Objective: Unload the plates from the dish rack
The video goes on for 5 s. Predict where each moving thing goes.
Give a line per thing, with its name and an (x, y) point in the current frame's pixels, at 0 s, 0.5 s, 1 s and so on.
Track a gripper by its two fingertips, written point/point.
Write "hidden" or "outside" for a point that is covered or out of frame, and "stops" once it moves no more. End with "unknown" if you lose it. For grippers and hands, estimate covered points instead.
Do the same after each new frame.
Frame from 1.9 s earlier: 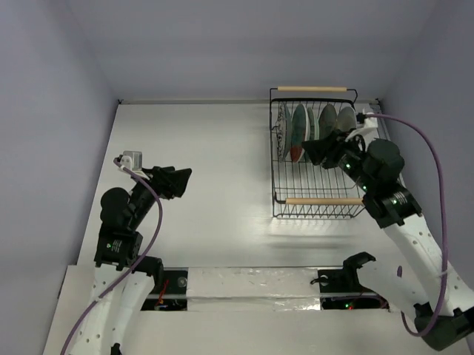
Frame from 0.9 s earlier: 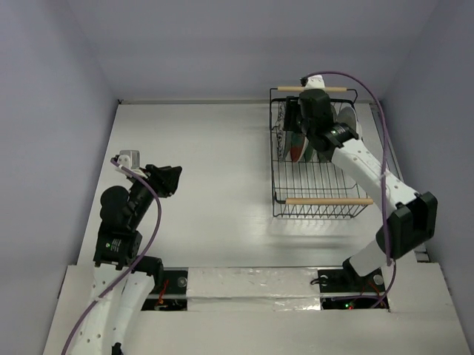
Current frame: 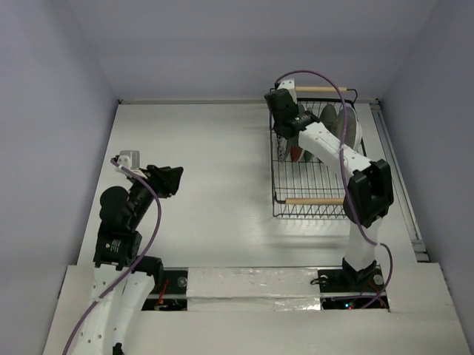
blue floral patterned plate: (284, 132) (284, 132) (291, 108) (272, 106) (218, 139) (183, 162) (184, 167) stops
right gripper: (277, 129)/(287, 129) (280, 126)/(284, 126) (296, 108)/(300, 108) (286, 109)/(290, 109) (233, 135)/(236, 137) (196, 152)/(199, 155) (199, 161)/(204, 164) (206, 159)/(218, 163) (253, 149)/(264, 151) (293, 139)/(303, 140) (293, 134)/(303, 135)

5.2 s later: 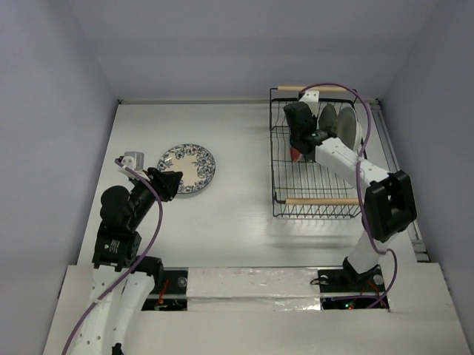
red and teal plate: (299, 132) (302, 128) (307, 119) (267, 112) (224, 135) (193, 165) (190, 165) (192, 168) stops
right gripper: (293, 132)/(303, 132) (300, 130)/(304, 130) (308, 125)/(312, 125) (284, 115)/(288, 117) (244, 134)/(247, 137) (210, 159)/(214, 162) (203, 158)/(211, 162) (205, 161)/(220, 166) (217, 147)/(227, 155) (255, 131)/(263, 138) (295, 127)/(306, 129)

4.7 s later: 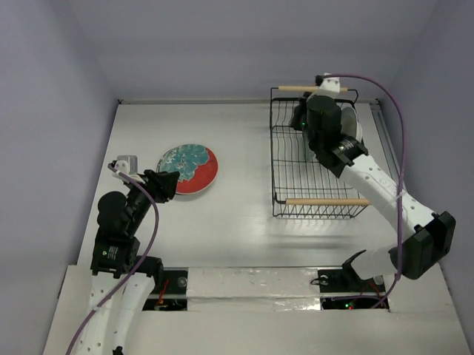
mint green flower plate: (311, 134) (311, 134) (311, 134) (311, 134) (300, 126) (279, 112) (222, 148) (194, 168) stops
right gripper: (291, 124)/(301, 128) (298, 129)/(309, 130) (303, 131)/(313, 130) (306, 129)/(312, 129) (303, 123)/(307, 124) (295, 111)/(298, 114) (239, 143)/(243, 146) (210, 161)/(214, 164) (204, 167)/(214, 170) (220, 155)/(228, 164) (258, 143)/(261, 152)

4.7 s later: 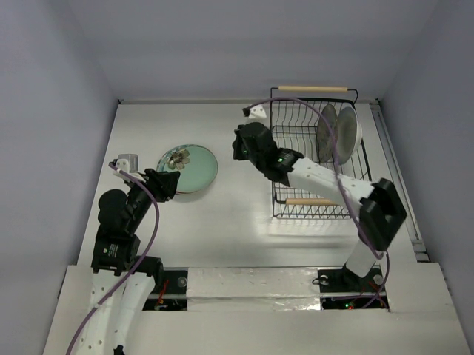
gray reindeer plate: (327, 133) (327, 133) (327, 133) (325, 133) (328, 130) (291, 108) (213, 147) (197, 161) (191, 164) (191, 167) (191, 169)
right gripper: (233, 145)/(236, 157) (274, 142)/(278, 149) (314, 139)/(321, 141) (326, 138)/(331, 138) (330, 134)/(334, 134) (307, 117)/(311, 120) (232, 146)/(235, 149) (214, 160)/(218, 163) (206, 163)/(211, 166) (209, 168)/(219, 172) (227, 157)/(240, 166)

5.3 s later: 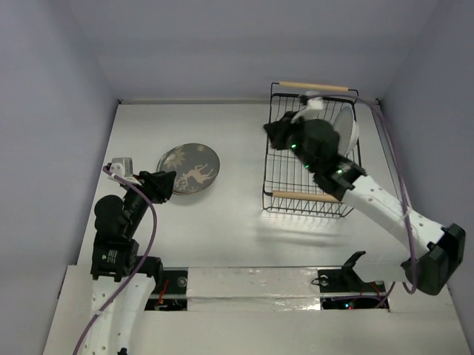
white deep plate: (344, 135) (344, 135) (344, 135) (345, 134) (343, 138) (337, 133) (301, 140) (232, 158) (197, 167) (194, 167) (191, 167)
left gripper: (164, 172)/(176, 172) (170, 175)/(182, 176) (173, 176)/(186, 179) (173, 177)/(186, 180) (173, 177)/(186, 180) (173, 177)/(186, 180) (173, 176)/(186, 179) (173, 176)/(185, 177) stops
right gripper: (264, 126)/(273, 143) (328, 135)/(337, 146) (338, 141)/(349, 147) (343, 141)/(347, 144) (344, 136)/(347, 139) (346, 132)/(350, 135) (315, 134)/(319, 136) (246, 141)/(250, 144) (210, 147)/(215, 151) (205, 148)/(214, 154) (199, 149)/(214, 157)

